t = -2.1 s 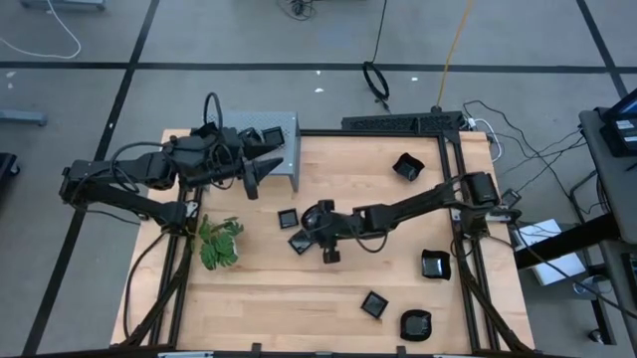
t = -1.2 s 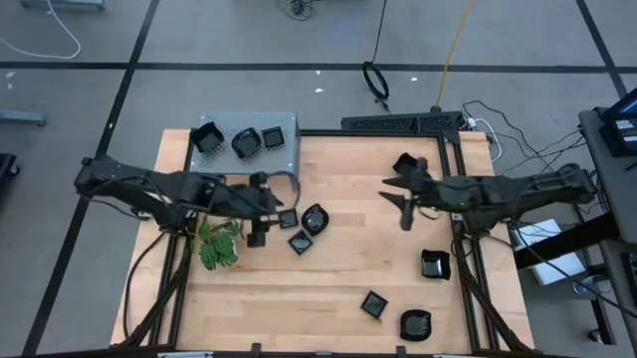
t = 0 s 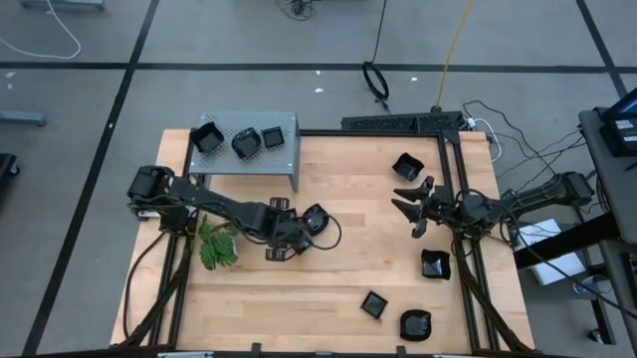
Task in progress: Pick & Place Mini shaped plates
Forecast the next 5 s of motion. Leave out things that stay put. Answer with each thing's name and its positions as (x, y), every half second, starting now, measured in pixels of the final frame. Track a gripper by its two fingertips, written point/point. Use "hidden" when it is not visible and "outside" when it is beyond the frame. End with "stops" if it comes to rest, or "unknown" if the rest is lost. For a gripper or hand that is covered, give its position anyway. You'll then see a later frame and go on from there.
small black square plate: (288, 218) hidden hidden hidden (294, 180) (274, 138) stops
robot's left gripper: (286, 222)/(285, 235) (285, 216)/(284, 229) (287, 223)/(287, 223) (291, 222)/(291, 222) (296, 184)/(296, 184) (273, 142)/(273, 142) (271, 138)/(271, 138) (271, 142)/(271, 142) (274, 142)/(274, 142) (271, 139)/(272, 140) (281, 137)/(286, 145)

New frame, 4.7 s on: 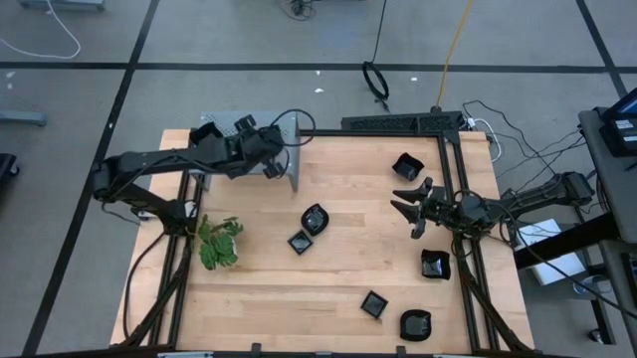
small black square plate: (301, 242) (301, 242) (301, 242) hidden hidden hidden hidden (299, 189) (280, 142) (272, 132) (272, 133)
robot's left gripper: (271, 136)/(273, 140) (291, 152)/(296, 161) (297, 200)/(303, 208) (294, 236)/(300, 243) (291, 231)/(297, 238) (295, 238)/(298, 242) (304, 238)/(304, 238) (298, 186)/(298, 186) (272, 137)/(272, 137) (259, 132)/(260, 132) (264, 131)/(265, 131)
robot's right gripper: (394, 199)/(395, 192) (393, 200)/(395, 192) (394, 227)/(392, 218) stops

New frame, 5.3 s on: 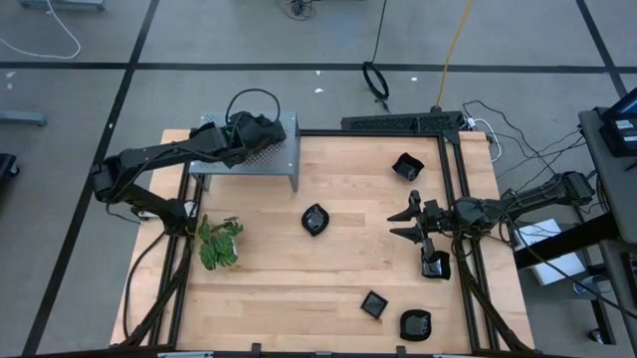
black rounded dish: (316, 219) (316, 219) (316, 219) (316, 219) (316, 219) (316, 220) (317, 222) (320, 214) (295, 160) (248, 138) (245, 134)
robot's left gripper: (264, 132)/(266, 131) (263, 122)/(274, 122) (295, 160)/(303, 168) (298, 196)/(307, 203) (295, 214)/(305, 218) (298, 220)/(308, 224) (304, 222)/(308, 224) (317, 217)/(317, 218) (284, 153)/(285, 153) (231, 136)/(232, 137) (228, 132)/(229, 132)

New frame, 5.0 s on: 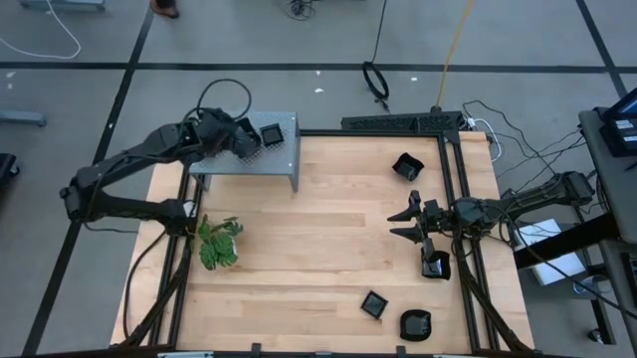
robot's left gripper: (228, 132)/(229, 132) (235, 133)/(236, 133) (232, 133)/(236, 133) (230, 123)/(243, 126) (263, 138)/(270, 144) (275, 151)/(280, 159) (284, 178)/(288, 184) (302, 204)/(304, 213) (310, 223)/(309, 235) (313, 221)/(313, 233) (315, 208)/(316, 219)
robot's right gripper: (393, 228)/(390, 219) (393, 228)/(390, 219) (393, 228)/(390, 219) (393, 228)/(390, 219) (393, 228)/(390, 219) (393, 228)/(390, 219) (400, 221)/(396, 213) (411, 212)/(405, 207) (409, 206)/(403, 202) (380, 229)/(380, 224) (375, 279)/(371, 270)

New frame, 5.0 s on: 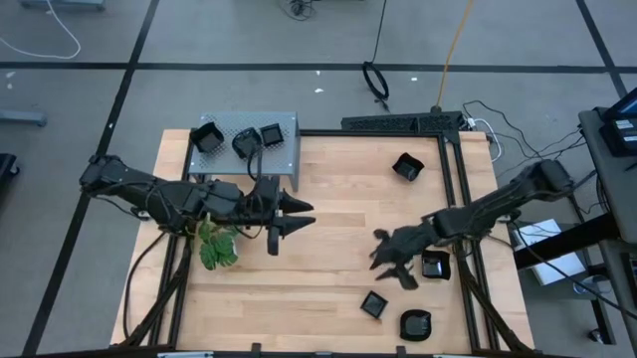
small black square plate: (374, 304) (374, 304) (369, 303) (334, 270) (299, 234) (302, 215) (304, 217) hidden hidden hidden hidden
robot's left gripper: (315, 208)/(316, 219) (315, 208)/(316, 217) (315, 208)/(316, 217) (315, 207)/(316, 217) (316, 192)/(318, 201) (309, 192)/(311, 201) (301, 197)/(304, 207) (291, 201)/(292, 213) (301, 215)/(297, 224) (301, 218)/(297, 227) (305, 215)/(301, 223)
robot's right gripper: (375, 279)/(371, 270) (367, 304)/(360, 296) (362, 296)/(360, 295) (332, 259)/(332, 259) (298, 221)/(298, 221) (306, 209)/(306, 209) (304, 214)/(307, 209) (339, 202)/(341, 195) (372, 196)/(373, 191) (380, 197)/(380, 193) (388, 196)/(388, 192)

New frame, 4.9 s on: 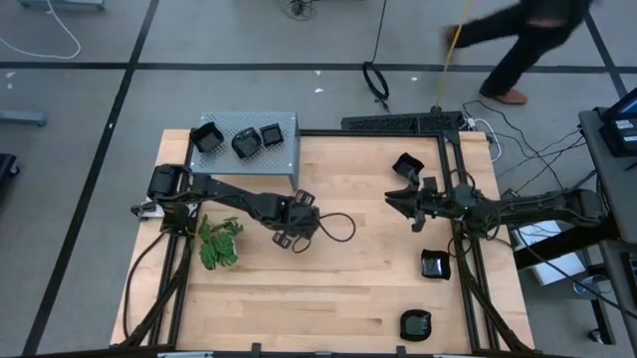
small black square plate: hidden hidden hidden hidden (284, 151) (272, 135) (272, 133) (272, 133) (272, 133) (272, 133) hidden
robot's left gripper: (304, 215)/(300, 223) (305, 213)/(300, 222) (303, 215)/(300, 221) (302, 219)/(302, 219) (296, 178)/(296, 179) (272, 132)/(273, 132) (279, 140)/(279, 140) (272, 136)/(272, 137) (269, 135)/(271, 139) (275, 131)/(279, 138) (286, 132)/(289, 138)

